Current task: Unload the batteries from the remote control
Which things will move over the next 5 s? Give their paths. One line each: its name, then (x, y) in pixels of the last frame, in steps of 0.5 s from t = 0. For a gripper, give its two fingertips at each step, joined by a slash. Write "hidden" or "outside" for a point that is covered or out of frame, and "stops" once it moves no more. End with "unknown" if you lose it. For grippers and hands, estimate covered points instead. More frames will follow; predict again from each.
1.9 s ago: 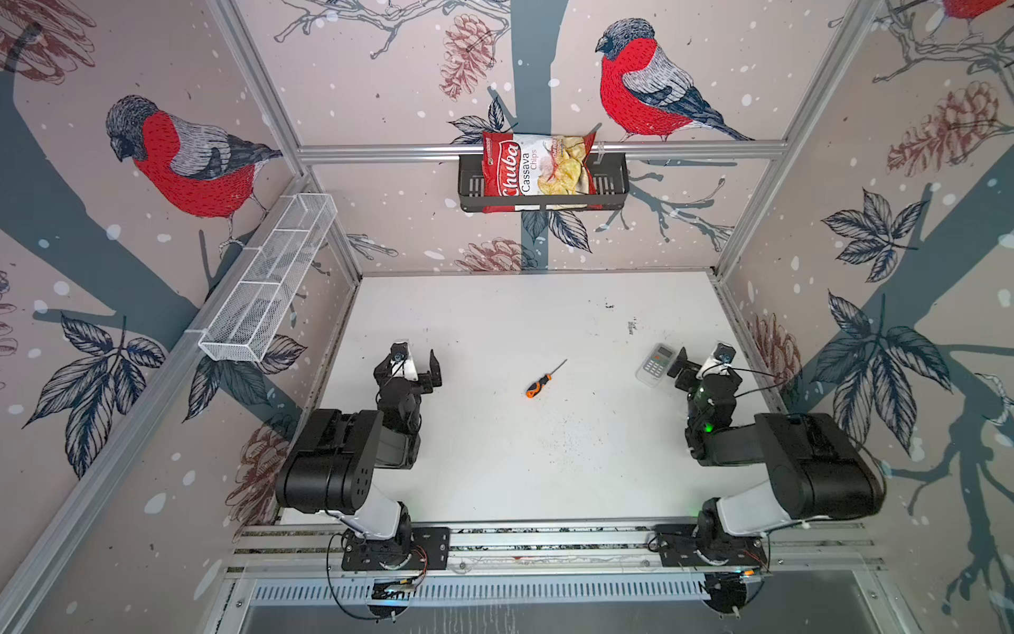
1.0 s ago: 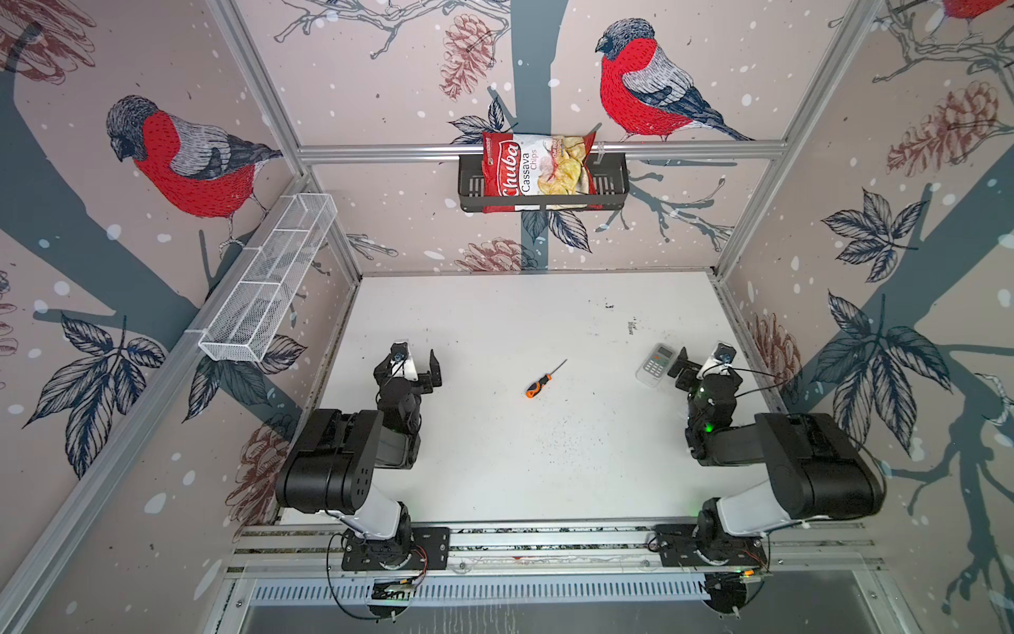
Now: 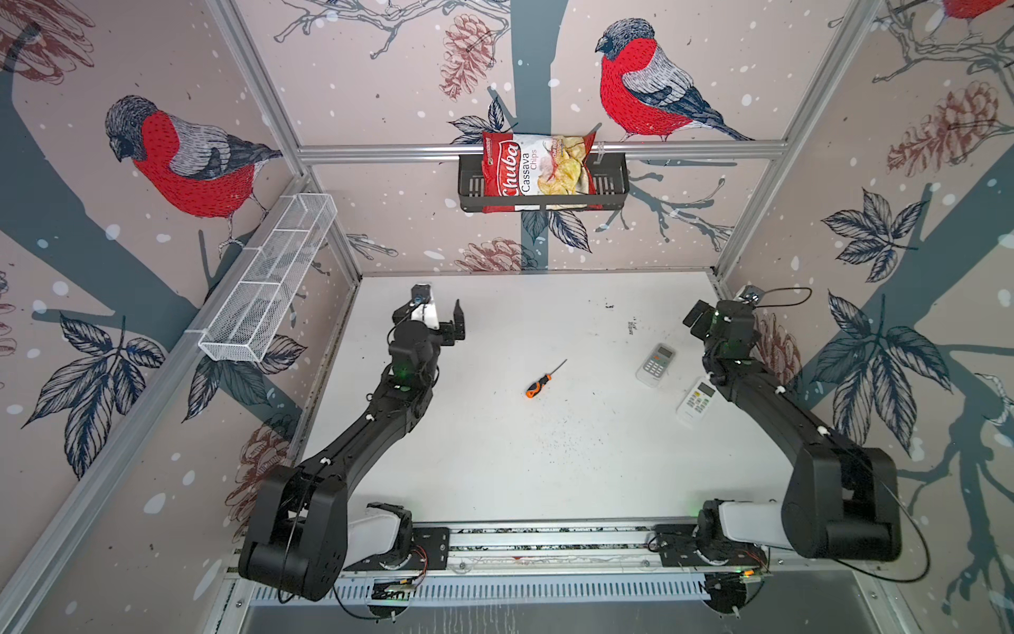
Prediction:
light grey remote control: (656, 363) (656, 363) (656, 363) (656, 363) (656, 363) (654, 364) (652, 365) (652, 365) (650, 365) (648, 365) (624, 349)
robot's left gripper: (417, 300)/(459, 301) (474, 306)/(514, 311) (476, 322)/(514, 326) (475, 323)/(513, 327) (476, 324)/(514, 327) (476, 324)/(514, 327) (476, 325)/(514, 328) (475, 325)/(513, 328) (476, 326)/(513, 328) (477, 326)/(515, 329) (484, 316)/(519, 322)
robot's right gripper: (702, 306)/(740, 327) (668, 332)/(701, 351) (653, 338)/(681, 351) (648, 347)/(675, 359) (657, 346)/(678, 356) (649, 345)/(673, 356) (646, 349)/(667, 358) (646, 348)/(667, 357) (649, 348)/(667, 355) (644, 346)/(662, 353) (611, 326)/(627, 331)

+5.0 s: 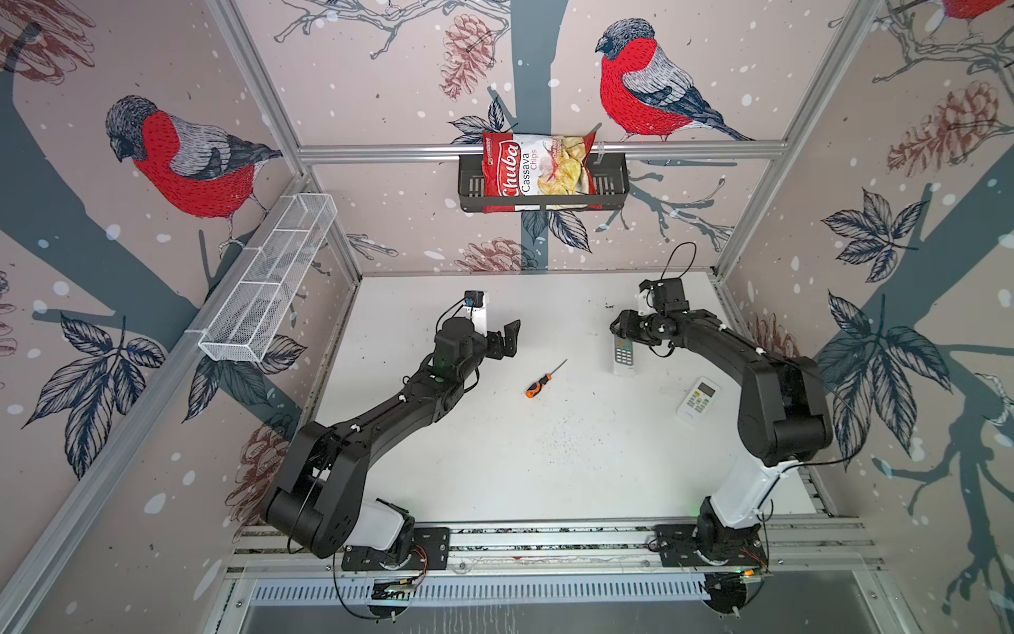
light grey remote control: (624, 349) (596, 328) (575, 320) (567, 325) (558, 330) (551, 334) (551, 334) (550, 334) (546, 328) (535, 323) (511, 330)
robot's left gripper: (484, 316)/(519, 322) (506, 314)/(532, 323) (532, 304)/(545, 321) (545, 306)/(551, 324) (549, 309)/(551, 327) (550, 314)/(551, 326) (550, 315)/(551, 325) (550, 317)/(551, 325) (549, 316)/(550, 324) (533, 309)/(541, 314) (498, 325)/(515, 323)
robot's right gripper: (611, 326)/(627, 331) (581, 300)/(592, 301) (563, 289)/(568, 286) (550, 295)/(552, 290) (538, 301)/(537, 295) (536, 303)/(535, 297) (534, 305)/(533, 299) (535, 306)/(534, 299) (541, 303)/(542, 292) (567, 294)/(579, 291) (571, 306)/(589, 307)

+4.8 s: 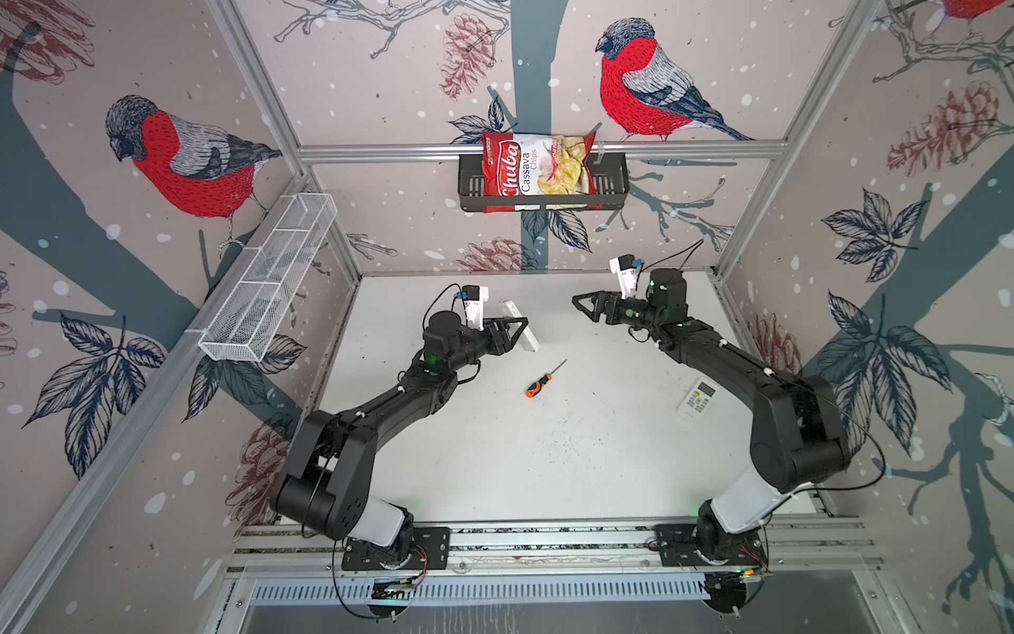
light grey remote control: (521, 325) (496, 339) (481, 353) (475, 366) (479, 365) (479, 365) (482, 364) (489, 363) stops
small grey battery cover: (529, 341) (500, 354) (483, 369) (476, 381) (479, 380) (479, 380) (485, 378) (495, 374) (504, 370) stops
robot's left gripper: (512, 320)/(525, 320) (481, 327)/(501, 325) (466, 349)/(486, 347) (467, 360)/(486, 358) (470, 359)/(490, 357) (466, 362)/(494, 359) (466, 380)/(499, 375) (502, 375)/(534, 370) (504, 336)/(537, 338) (466, 350)/(497, 364) (476, 350)/(496, 378)
robot's right gripper: (573, 300)/(590, 300) (567, 312)/(586, 313) (565, 318)/(586, 319) stops

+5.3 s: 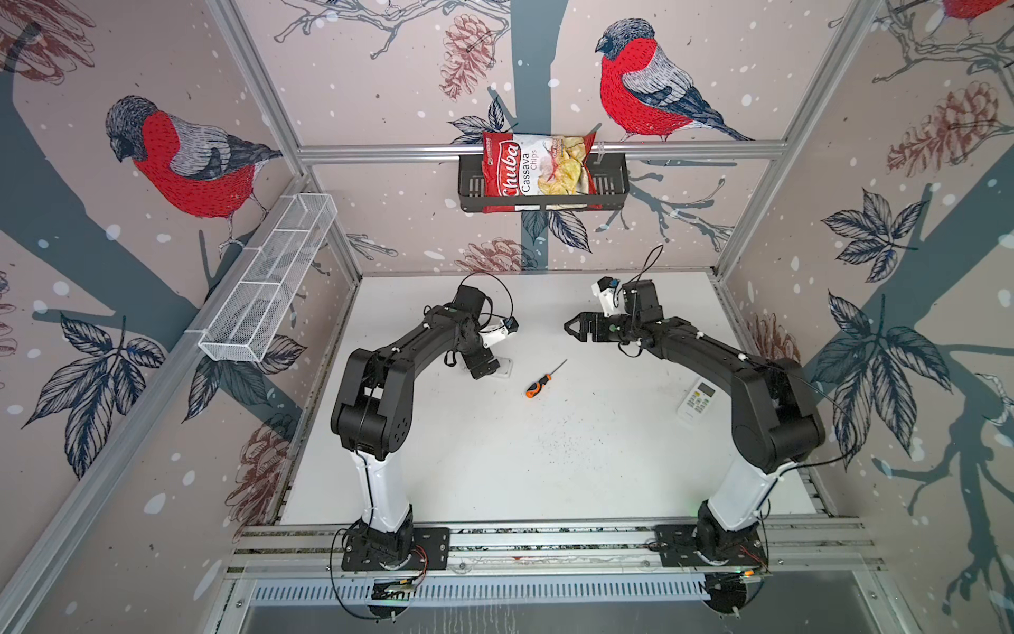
light grey remote control: (491, 365) (491, 365) (490, 365) (491, 366) (493, 365) (494, 363) (503, 365) (511, 364) stops
small grey battery cover: (505, 368) (505, 368) (506, 365) (507, 361) (509, 358) (510, 358) (519, 359) (527, 358) stops
robot's left gripper: (479, 341)/(493, 371) (478, 350)/(489, 379) (473, 357)/(482, 383) (470, 364)/(478, 386) (474, 361)/(482, 382) (476, 366)/(481, 380) (485, 356)/(491, 374) (495, 358)/(500, 378) stops
robot's right gripper: (565, 326)/(589, 327) (567, 325)/(591, 326) (568, 325)/(592, 326) (569, 323)/(592, 324) (570, 323)/(594, 324) (570, 323)/(594, 325) (561, 330)/(580, 333) (541, 361)/(558, 358) (534, 359)/(549, 354) (529, 357)/(542, 353) (528, 359)/(537, 356)

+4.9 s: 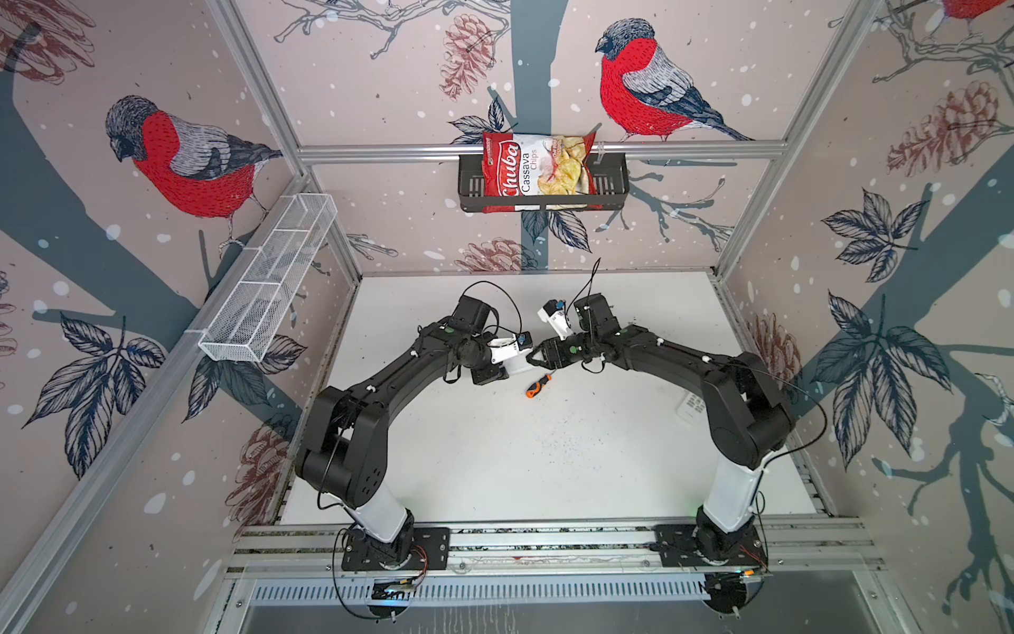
small grey battery cover: (531, 360) (531, 360) (531, 360) (531, 360) (531, 360) (537, 360) (552, 362) (568, 364) (580, 366) stops
robot's right gripper: (527, 359)/(538, 355) (529, 358)/(537, 355) (530, 359)/(541, 355) (528, 363)/(536, 359) (528, 359)/(535, 357) (533, 359)/(540, 357) (548, 357)/(552, 356) (565, 355)/(569, 354) (571, 352)/(574, 352) (574, 348)/(578, 349) (575, 348)/(584, 349)

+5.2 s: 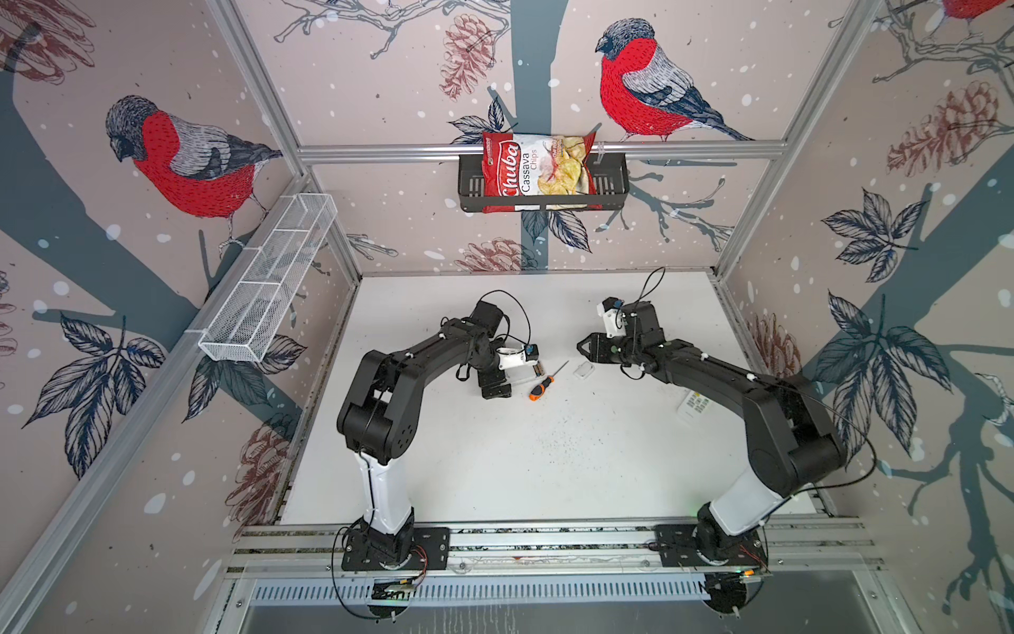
orange and black screwdriver: (547, 382) (547, 382) (547, 382) (547, 382) (547, 382) (542, 381) (533, 372) (526, 359) (522, 355) (520, 350) (519, 346)
robot's left gripper: (505, 362)/(509, 395) (495, 343)/(513, 379) (536, 355)/(552, 375) (552, 361)/(561, 371) (560, 365)/(565, 370) (564, 365)/(564, 366) (556, 355)/(557, 356) (533, 323)/(534, 324) (513, 323)/(514, 322) (493, 327)/(493, 327) (495, 318)/(495, 317)
robot's right gripper: (577, 346)/(588, 347) (587, 347)/(604, 349) (607, 359)/(628, 363) (624, 357)/(641, 363) (623, 356)/(640, 362) (624, 356)/(640, 362) (622, 354)/(638, 360) (611, 356)/(625, 360) (580, 352)/(588, 351) (551, 349)/(558, 348) (518, 348)/(528, 340)

